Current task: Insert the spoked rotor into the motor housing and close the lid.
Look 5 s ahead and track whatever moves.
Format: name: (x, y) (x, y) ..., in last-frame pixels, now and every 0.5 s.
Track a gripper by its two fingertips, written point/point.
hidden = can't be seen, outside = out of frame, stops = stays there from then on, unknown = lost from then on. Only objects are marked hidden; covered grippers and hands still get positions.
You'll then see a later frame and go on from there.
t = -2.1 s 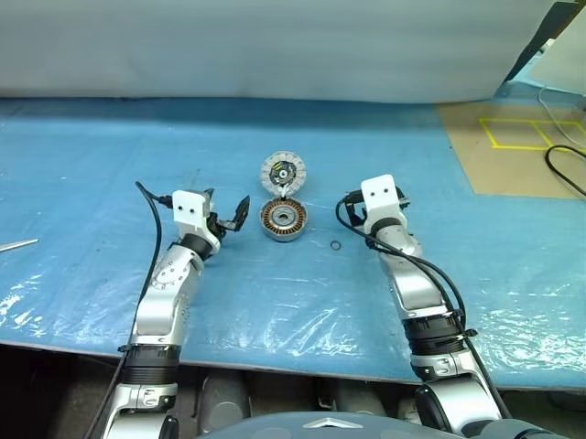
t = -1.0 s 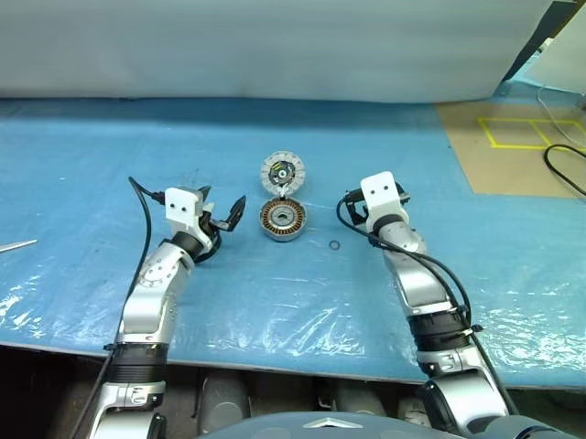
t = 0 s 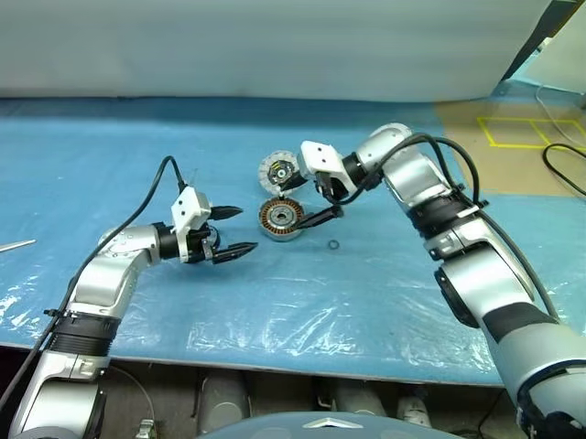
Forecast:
motor housing with copper windings: (282, 219) (283, 218) (281, 218) (282, 217) (284, 216) (283, 241) (284, 272) (279, 270) (280, 280) stops
round grey lid with circuit board: (281, 173) (283, 172) (281, 171) (281, 169) (282, 168) (280, 190) (282, 223) (274, 227) stops
left gripper: (244, 210)/(258, 244) (242, 217)/(258, 250) (240, 221)/(258, 254) (243, 220)/(262, 252) (246, 219)/(265, 251) (246, 221)/(264, 254) (250, 225)/(267, 258) (249, 224)/(267, 256) (252, 225)/(269, 259) (258, 239)/(272, 279) (257, 242)/(275, 282)
right gripper: (279, 189)/(292, 228) (279, 205)/(287, 239) (280, 213)/(288, 247) (283, 214)/(293, 242) (286, 215)/(298, 236) (285, 239)/(296, 261) (287, 267)/(299, 292) (281, 260)/(299, 295) (280, 227)/(296, 267) (329, 213)/(322, 249) (343, 227)/(323, 251)

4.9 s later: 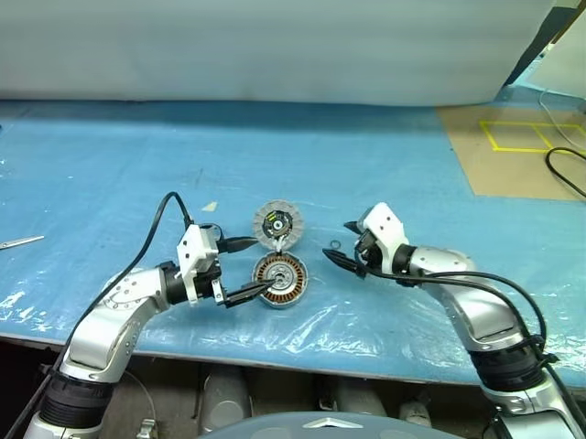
small black ring: (335, 244) (336, 246) (331, 251) (312, 260) (293, 270) (280, 277) stops
left gripper: (259, 240)/(277, 280) (253, 247)/(270, 287) (249, 252)/(266, 292) (249, 256)/(266, 299) (250, 260)/(266, 306) (247, 266)/(266, 312) stops
right gripper: (343, 224)/(322, 250) (342, 235)/(326, 253) (333, 246)/(326, 256) (313, 254)/(309, 266) (293, 262)/(292, 277) (279, 270)/(280, 285) (279, 269)/(280, 284) (281, 270)/(281, 284) (278, 271)/(279, 285) (279, 268)/(279, 285) (279, 254)/(278, 276)

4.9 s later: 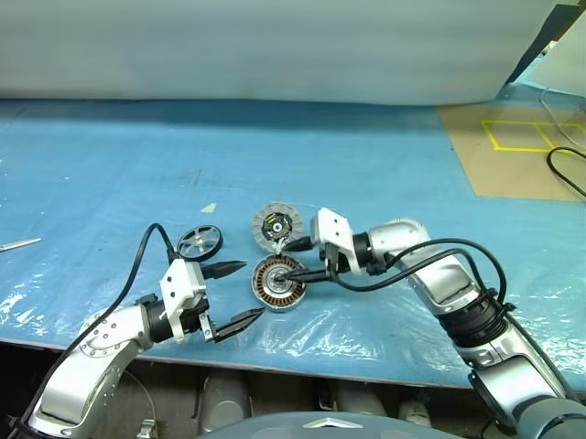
left gripper: (246, 263)/(266, 307) (246, 264)/(266, 307) (247, 262)/(267, 306) (247, 262)/(266, 306) (247, 261)/(266, 306) (247, 262)/(267, 306) (248, 262)/(267, 306) (247, 270)/(267, 315) (245, 280)/(266, 325) (248, 275)/(268, 320) (248, 274)/(270, 319)
right gripper: (281, 250)/(279, 276) (272, 272)/(272, 277) (273, 277)/(274, 282) (272, 278)/(273, 283) (271, 270)/(271, 275) (270, 278)/(270, 282) (269, 281)/(269, 285) (276, 289)/(276, 294) (285, 300)/(284, 305) (277, 291)/(277, 295) (273, 285)/(273, 289)

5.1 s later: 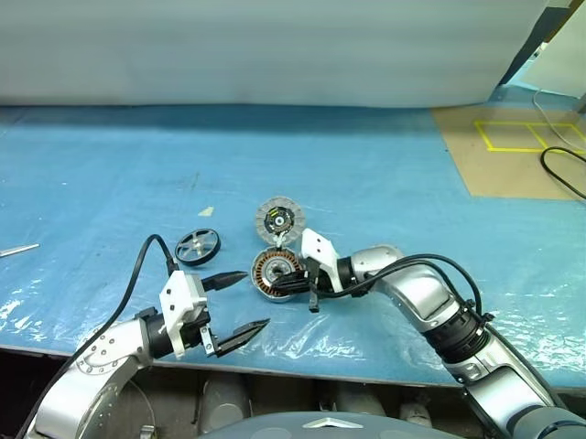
left gripper: (248, 273)/(270, 319) (247, 273)/(268, 316) (249, 266)/(268, 310) (248, 263)/(268, 307) stops
right gripper: (272, 284)/(272, 288) (266, 262)/(266, 267) (272, 270)/(272, 274) (270, 267)/(271, 271) (271, 260)/(271, 265) (266, 262)/(266, 266) (267, 263)/(267, 268) (259, 266)/(259, 271) (261, 275)/(261, 280) (263, 265)/(263, 269) (263, 269)/(263, 274)

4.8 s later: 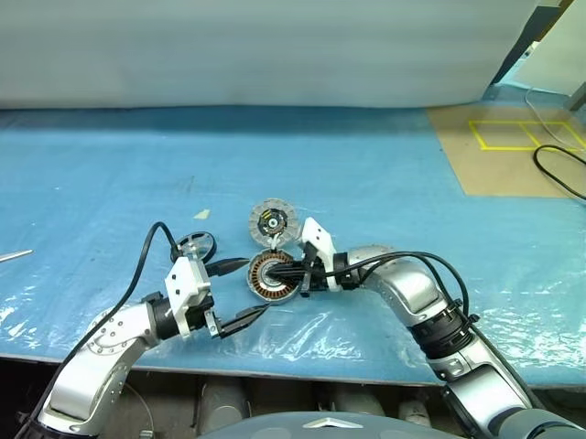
round grey lid with circuit board: (273, 223) (274, 223) (275, 223) (275, 223) (275, 223) (276, 222) (278, 222) (282, 222) (286, 221) stops
spoked rotor: (194, 250) (195, 250) (196, 250) (195, 250) (196, 249) (196, 249) (197, 248) (201, 247) (207, 245) stops
left gripper: (250, 261)/(270, 305) (250, 261)/(270, 305) (250, 260)/(270, 304) (250, 258)/(269, 301) (249, 257)/(269, 300) (240, 250)/(259, 294) (206, 222)/(216, 262) (192, 212)/(193, 249) (207, 219)/(201, 254) (214, 216)/(207, 246) (213, 222)/(206, 245)
right gripper: (266, 271)/(266, 275) (260, 267)/(260, 272) (259, 266)/(259, 270) (258, 254)/(258, 259) (261, 259)/(261, 264) (267, 262)/(267, 267) (296, 260)/(296, 265) (316, 263)/(316, 268) stops

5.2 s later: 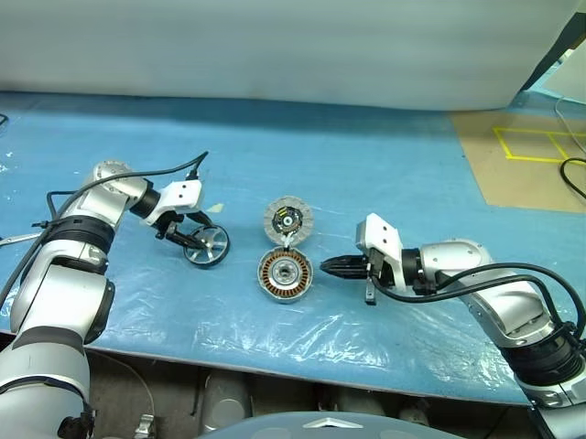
spoked rotor: (206, 246) (207, 245) (202, 249) (206, 248) (235, 246) (273, 252) (278, 259) (277, 263) (275, 263) (277, 265) (281, 268)
left gripper: (213, 226)/(206, 247) (211, 229)/(206, 252) (207, 236)/(201, 259) (208, 236)/(203, 254) (233, 235)/(231, 253) (272, 240)/(267, 259) (277, 246)/(273, 264) (277, 252)/(272, 272) (274, 252)/(269, 271) (274, 241)/(269, 266) (275, 228)/(269, 261)

